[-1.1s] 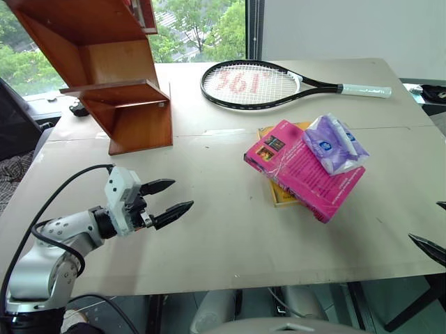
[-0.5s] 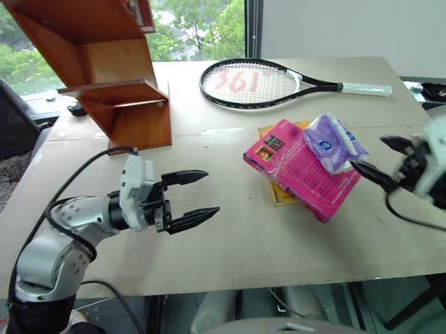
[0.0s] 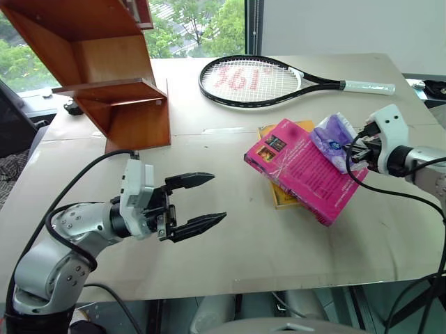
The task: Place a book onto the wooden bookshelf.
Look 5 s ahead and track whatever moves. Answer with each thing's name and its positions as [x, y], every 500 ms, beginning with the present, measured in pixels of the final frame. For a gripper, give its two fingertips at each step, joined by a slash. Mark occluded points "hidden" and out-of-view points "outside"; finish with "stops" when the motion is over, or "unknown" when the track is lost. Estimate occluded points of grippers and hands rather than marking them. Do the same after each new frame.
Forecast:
purple tissue pack: [339, 143] [404, 172] [396, 183] [392, 182] [395, 183] [398, 184] [400, 185] [404, 188] stops
pink book: [305, 170] [308, 170] [305, 170] [302, 169] [290, 164] [281, 161] [283, 162] [284, 163] [276, 145] [261, 116] [239, 73]
left gripper: [215, 176]/[227, 214] [241, 165]/[251, 207] [246, 168]/[254, 208] [233, 175]/[240, 214] [221, 180]/[232, 215] [218, 191]/[234, 214] [238, 199]/[249, 194] [258, 186]/[264, 168] [253, 159]/[258, 143] [234, 127]/[239, 113] [214, 85]/[219, 71]
right gripper: [338, 148]/[344, 141] [411, 177]/[419, 169] [393, 191]/[410, 185] [357, 196]/[361, 193] [340, 168]/[343, 164] [341, 176]/[352, 158] [350, 208]/[371, 174] [353, 218]/[374, 181] [352, 216]/[373, 179] [345, 211]/[367, 174] [339, 198]/[362, 160]

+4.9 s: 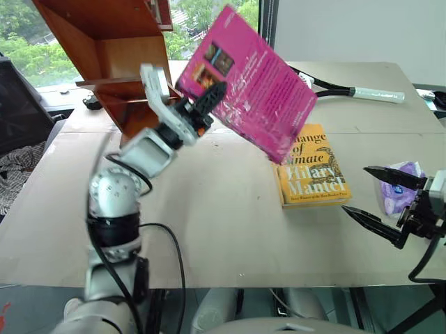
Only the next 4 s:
purple tissue pack: [405, 189] [399, 185] [396, 182] [396, 182] [396, 182] [396, 182] [396, 182] [398, 183] [402, 186]
pink book: [246, 84] [210, 26] [134, 23] [99, 42] [105, 57] [104, 65] [105, 68] [111, 69] [117, 68]
left gripper: [222, 96]/[226, 82] [185, 40]/[187, 24] [125, 34]/[125, 15] [105, 50]/[105, 30] [122, 65]/[120, 39] [140, 79]/[133, 37] [181, 101]/[177, 83] [214, 141]/[231, 164] [203, 170]/[220, 188]
right gripper: [341, 205]/[362, 168] [333, 169]/[359, 129] [340, 128]/[367, 87] [347, 116]/[372, 76] [346, 120]/[371, 77] [349, 121]/[374, 77] [367, 109]/[393, 64] [385, 139]/[411, 103] [380, 207]/[408, 184]

